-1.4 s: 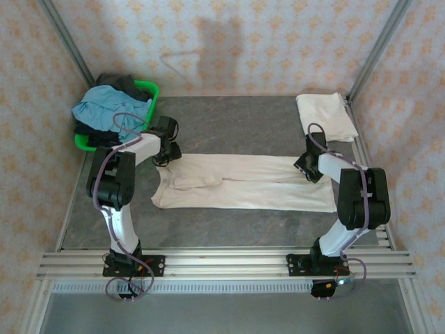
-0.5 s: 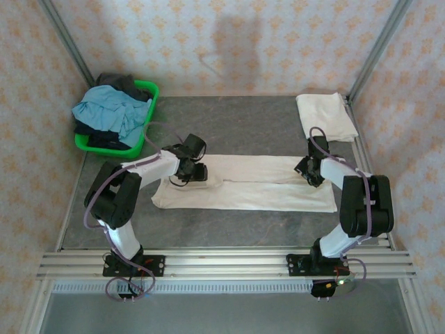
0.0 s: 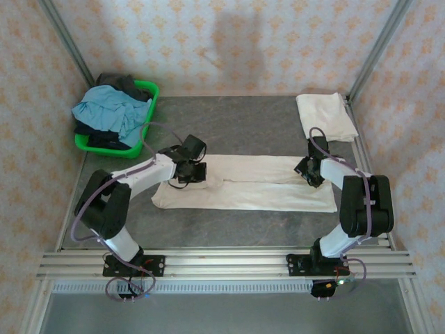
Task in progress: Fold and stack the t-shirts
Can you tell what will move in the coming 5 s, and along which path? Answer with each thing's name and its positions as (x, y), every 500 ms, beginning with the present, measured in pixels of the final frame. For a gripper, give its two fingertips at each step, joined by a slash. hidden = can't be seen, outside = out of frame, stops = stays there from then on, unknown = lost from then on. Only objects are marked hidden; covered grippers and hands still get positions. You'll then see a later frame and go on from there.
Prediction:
cream t-shirt: (244, 182) (244, 182) (244, 182) (244, 182) (244, 181) (241, 177) (236, 175) (235, 174) (233, 174) (231, 173) (227, 172)
robot's left gripper: (200, 177)/(200, 177) (193, 193)/(197, 193) (187, 179)/(197, 177) (171, 179)/(179, 176) (179, 163)/(186, 161) (194, 129)/(201, 127) (194, 116)/(204, 113) (189, 155)/(199, 152) (198, 141)/(205, 139) (212, 123)/(220, 121) (195, 129)/(206, 128)
robot's right gripper: (301, 171)/(312, 179) (302, 170)/(312, 178) (300, 169)/(311, 178) (305, 170)/(315, 178) (290, 165)/(302, 171) (282, 186)/(296, 191) (281, 183)/(296, 188) (270, 183)/(285, 186) (266, 186)/(281, 189) (222, 190)/(237, 192) (245, 199)/(261, 202)

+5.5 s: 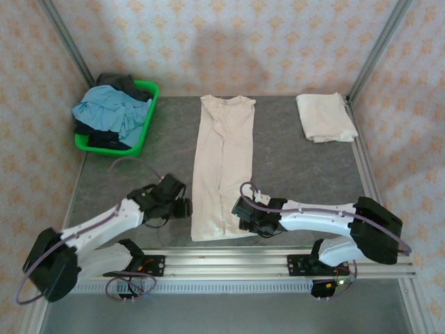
cream t-shirt: (223, 171) (224, 171) (225, 172) (226, 172) (226, 172) (226, 172) (226, 169) (227, 160) (227, 147) (226, 141) (226, 141)
robot's left gripper: (177, 210)/(189, 209) (182, 231)/(194, 230) (184, 232)/(193, 231) (185, 232)/(196, 232) (188, 233)/(198, 234) (197, 238)/(206, 238) (200, 236)/(200, 236) (198, 184)/(198, 184) (210, 144)/(210, 144) (206, 141)/(206, 141) (200, 134)/(209, 130)
robot's right gripper: (246, 223)/(259, 225) (249, 228)/(258, 230) (251, 230)/(251, 230) (250, 235)/(258, 237) (252, 235)/(263, 237) (254, 233)/(260, 235) (255, 232)/(256, 232) (250, 183)/(250, 183) (247, 146)/(247, 146) (250, 143)/(250, 143) (251, 140)/(255, 142)

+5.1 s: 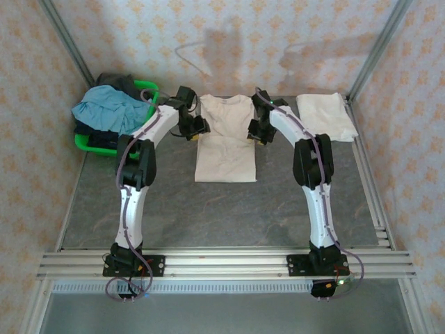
cream t-shirt: (226, 141) (225, 141) (222, 142) (222, 142) (224, 145) (224, 145) (224, 145) (222, 146) (220, 152) (221, 156) (223, 159)
robot's left gripper: (199, 136)/(207, 133) (201, 168)/(207, 167) (194, 170)/(200, 169) (205, 145)/(209, 144) (201, 138)/(206, 137) (188, 162)/(199, 161) (189, 182)/(198, 180) (194, 185)/(197, 184) (193, 192)/(195, 192) (185, 198)/(193, 196) (182, 197)/(193, 193)
robot's right gripper: (252, 140)/(258, 142) (239, 148)/(243, 150) (251, 144)/(256, 146) (232, 163)/(237, 164) (241, 183)/(247, 184) (245, 184)/(255, 186) (245, 187)/(253, 189) (245, 185)/(245, 185) (248, 193)/(248, 193) (249, 199)/(249, 199) (255, 199)/(255, 199)

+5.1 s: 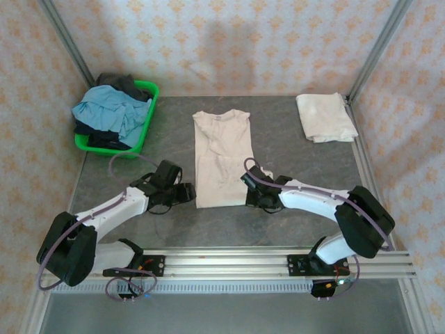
cream t-shirt: (224, 160) (224, 160) (225, 160) (225, 160) (225, 160) (225, 159) (222, 144) (220, 142) (220, 137) (220, 145) (220, 152)
robot's left gripper: (181, 197)/(193, 194) (181, 203)/(194, 200) (191, 208)/(200, 207) (196, 207)/(205, 206) (206, 204)/(213, 203) (209, 197)/(209, 197) (193, 159)/(193, 159) (195, 128)/(195, 128) (191, 118)/(197, 115) (199, 124)/(202, 122) (195, 125)/(200, 122)
robot's right gripper: (256, 199)/(256, 199) (257, 199)/(257, 199) (258, 200)/(258, 200) (258, 201)/(258, 201) (259, 202)/(259, 202) (261, 196)/(261, 196) (250, 154)/(250, 154) (245, 125)/(245, 125) (244, 121)/(252, 123) (237, 122)/(241, 123) (236, 149)/(239, 149)

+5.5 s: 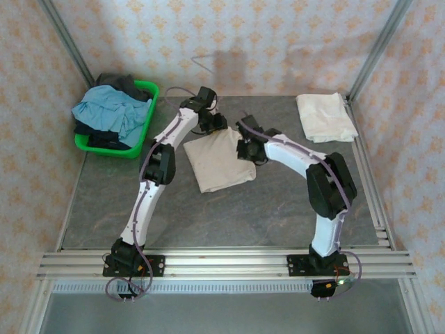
cream t-shirt: (220, 160) (224, 166) (226, 169) (226, 167) (226, 166) (226, 166) (229, 166) (248, 158) (279, 133) (311, 108) (314, 104)
robot's left gripper: (218, 130)/(224, 128) (211, 122)/(220, 119) (190, 159)/(200, 157) (194, 163)/(202, 162) (197, 163)/(203, 162) (198, 163)/(204, 162) (199, 162)/(204, 161) (194, 158)/(201, 157) (192, 158)/(199, 157) stops
robot's right gripper: (244, 155)/(247, 155) (242, 162)/(247, 163) (245, 168)/(256, 170) (243, 164)/(255, 166) (246, 155)/(258, 158) (242, 161)/(251, 162) (248, 161)/(248, 161) (265, 148)/(265, 148) (288, 103)/(288, 103) (315, 88)/(315, 88) (324, 88)/(324, 88)

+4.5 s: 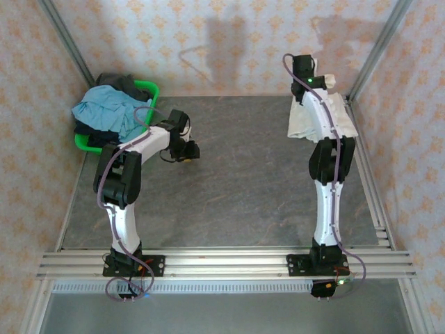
cream t-shirt: (311, 108) (314, 104) (321, 104) (332, 109) (333, 109) (334, 110) (335, 110) (334, 113) (331, 117) stops
robot's right gripper: (316, 87)/(316, 87) (324, 88)/(324, 88) (338, 92)/(338, 92) (347, 100)/(347, 100) (346, 101)/(358, 106) (306, 107)/(322, 108) (311, 117)/(312, 117) (317, 116)/(317, 116) (313, 132)/(313, 132) (300, 121)/(311, 120) (306, 116)/(309, 115)

